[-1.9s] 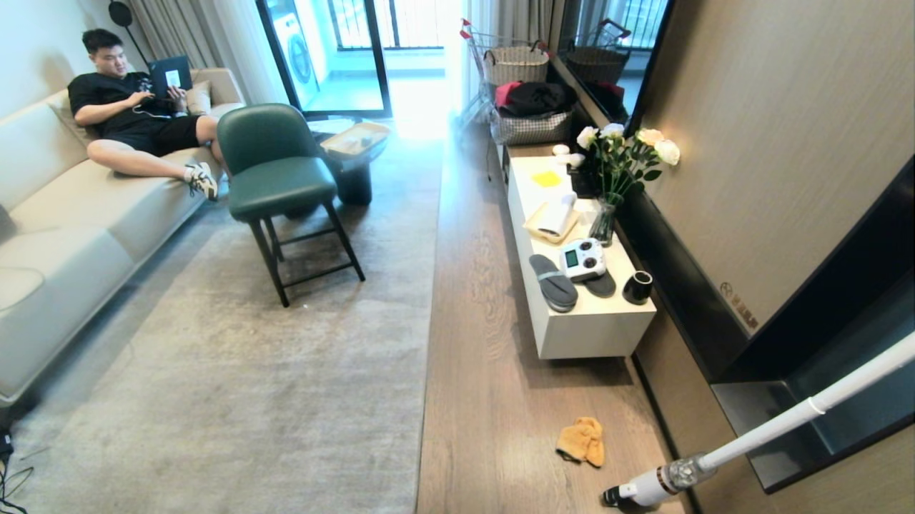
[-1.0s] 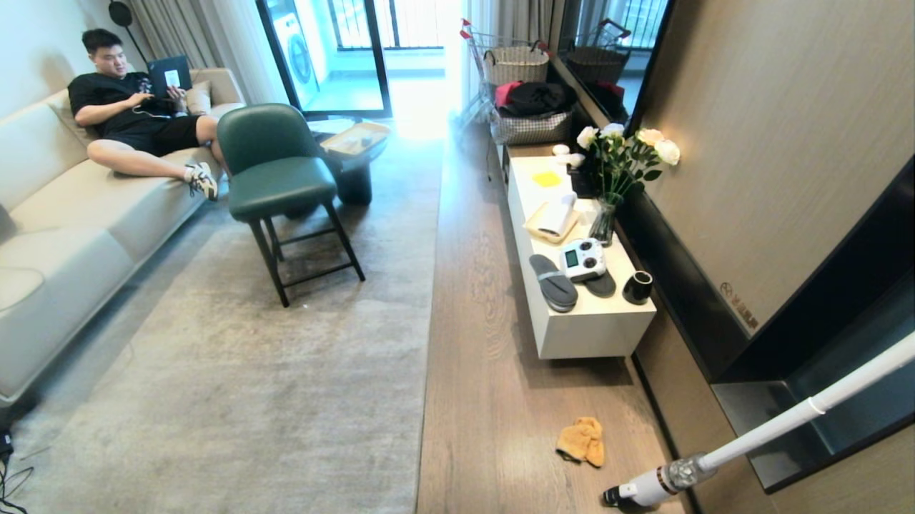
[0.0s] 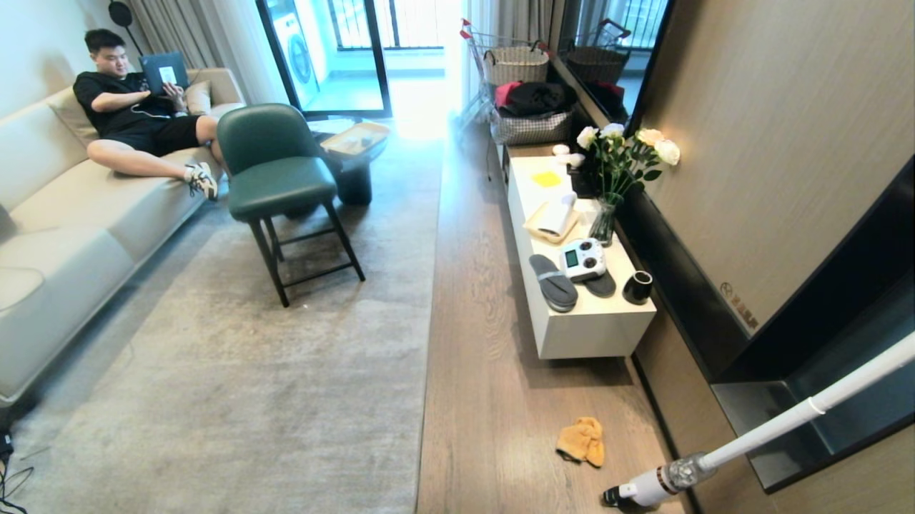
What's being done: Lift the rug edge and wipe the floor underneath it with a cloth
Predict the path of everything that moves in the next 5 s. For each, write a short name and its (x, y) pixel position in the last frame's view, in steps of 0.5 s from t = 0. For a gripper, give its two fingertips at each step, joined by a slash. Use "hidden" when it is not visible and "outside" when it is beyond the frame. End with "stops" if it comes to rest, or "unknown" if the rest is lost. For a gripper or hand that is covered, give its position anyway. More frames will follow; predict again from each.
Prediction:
orange cloth: (582, 441) (582, 441) (582, 441) (582, 441) (582, 441) (584, 440) (585, 438) (587, 435) (590, 431) (593, 425) (598, 416)

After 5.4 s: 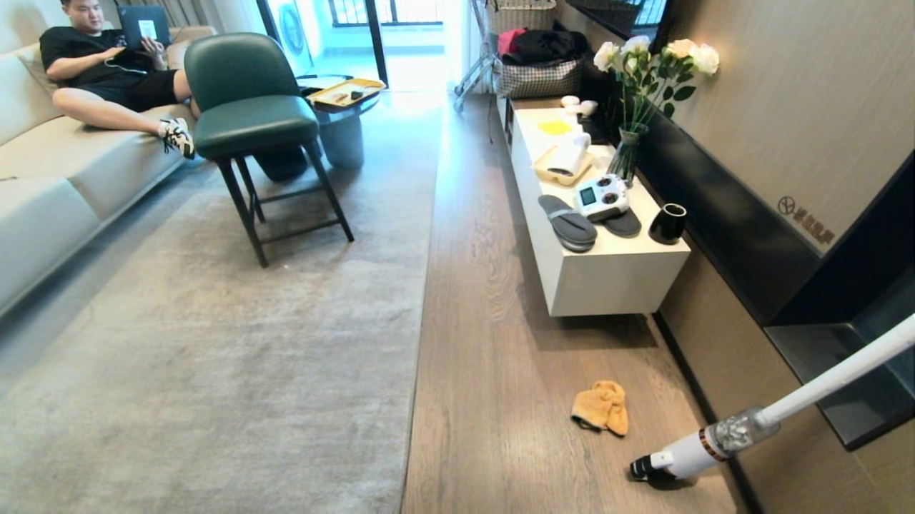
orange cloth: (602, 408) (608, 397) (613, 388) (613, 387) (615, 385) (616, 383) (616, 383) (616, 383) (616, 383) (620, 365) (623, 348)

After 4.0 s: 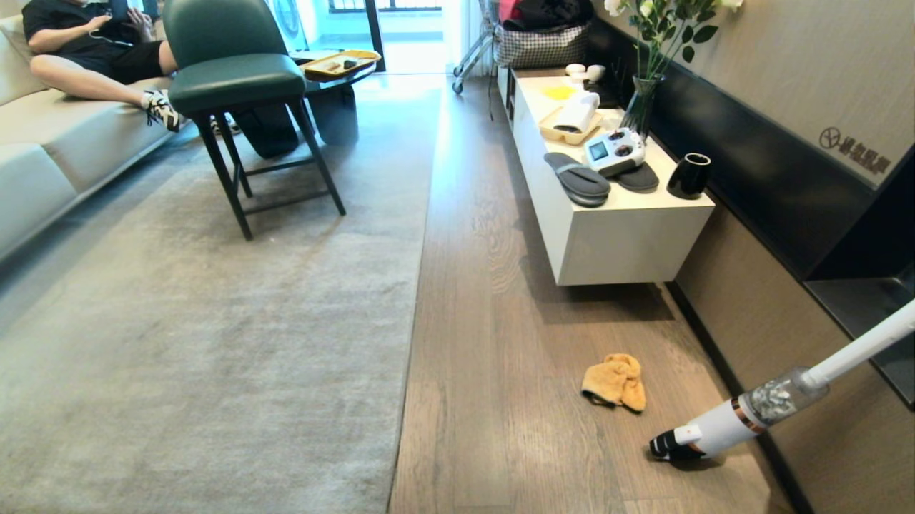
orange cloth: (616, 383) (620, 365) (623, 348) (627, 330) (633, 310) (643, 288) (655, 268) (668, 247) (688, 224) (712, 200) (743, 175)

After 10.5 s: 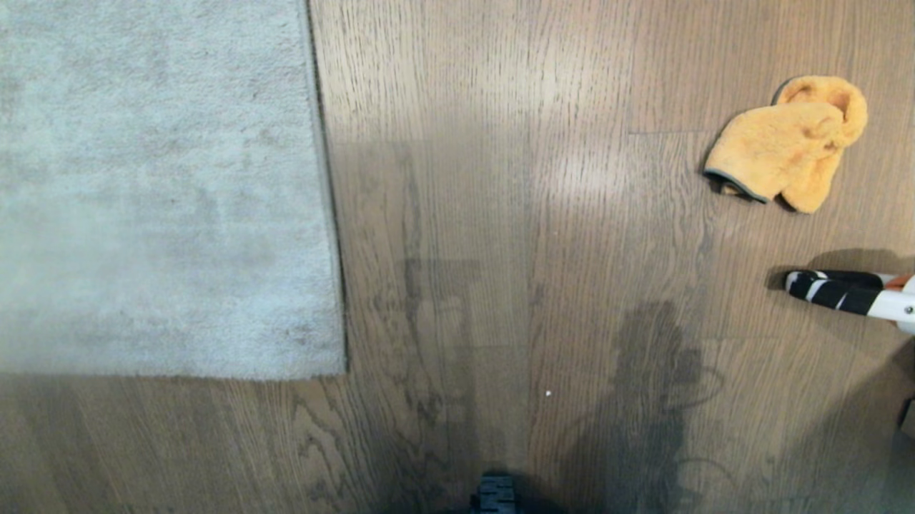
robot's right gripper: outside outside outside (811, 355)/(825, 349) (778, 286)/(836, 275) (780, 206)/(857, 202) (795, 163)/(879, 162) (792, 144)/(874, 147) (788, 139)/(867, 145) (781, 145)/(858, 150) (797, 149)/(835, 151)

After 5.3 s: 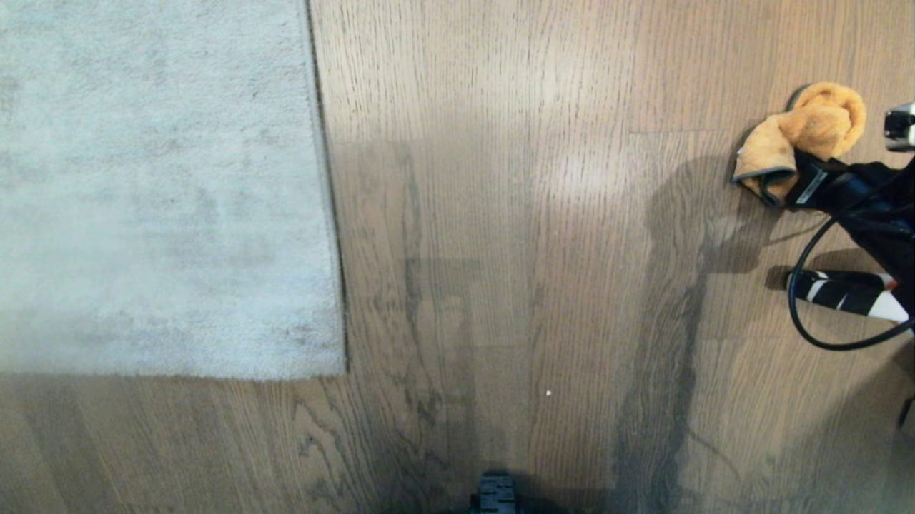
orange cloth: (799, 144) (794, 154) (809, 177) (829, 215) (839, 292) (850, 368) (862, 434) (874, 481) (885, 498) (875, 500) (875, 500)
robot's right gripper: (813, 151)/(819, 152) (816, 159)/(822, 159) (838, 178)/(845, 178) (862, 213)/(869, 213) (888, 258)/(896, 257) (909, 340)/outside (910, 450)/outside outside outside outside outside

